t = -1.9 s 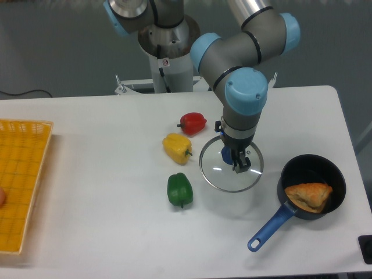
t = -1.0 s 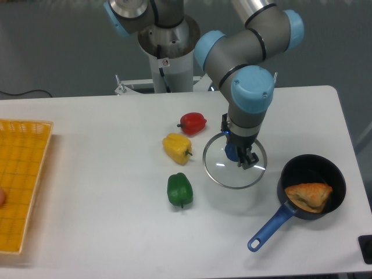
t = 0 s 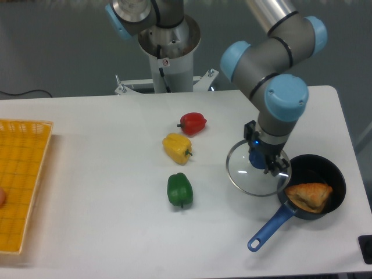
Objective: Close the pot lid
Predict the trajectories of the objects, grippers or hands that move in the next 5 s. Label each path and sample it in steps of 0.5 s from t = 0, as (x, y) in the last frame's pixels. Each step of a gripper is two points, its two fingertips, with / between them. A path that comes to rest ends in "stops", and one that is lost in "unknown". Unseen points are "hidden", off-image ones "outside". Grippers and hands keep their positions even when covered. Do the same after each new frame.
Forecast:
glass lid with blue knob: (259, 167) (275, 168) (286, 171) (296, 174) (301, 176) (306, 178) (312, 181) stops
gripper: (263, 169)/(253, 155) (283, 169)/(270, 155) (295, 169)/(282, 156) (305, 177)/(291, 163) (307, 175)/(293, 161) (314, 184)/(299, 170) (322, 182)/(306, 169) (324, 178)/(308, 165) (324, 179)/(308, 166) (322, 178)/(306, 166) (323, 182)/(307, 170)

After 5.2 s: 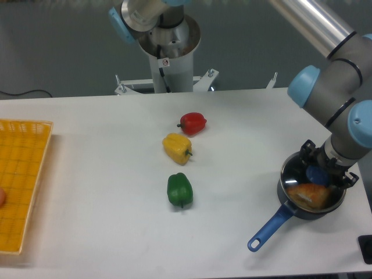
gripper: (324, 182)/(308, 170) (326, 183)/(310, 171) (326, 185)/(311, 173) (327, 184)/(311, 172) (326, 184)/(310, 172) (326, 185)/(309, 171) (328, 185)/(309, 170) (328, 186)/(308, 171) (332, 188)/(306, 167) (332, 184)/(304, 162) (307, 160)/(281, 136)

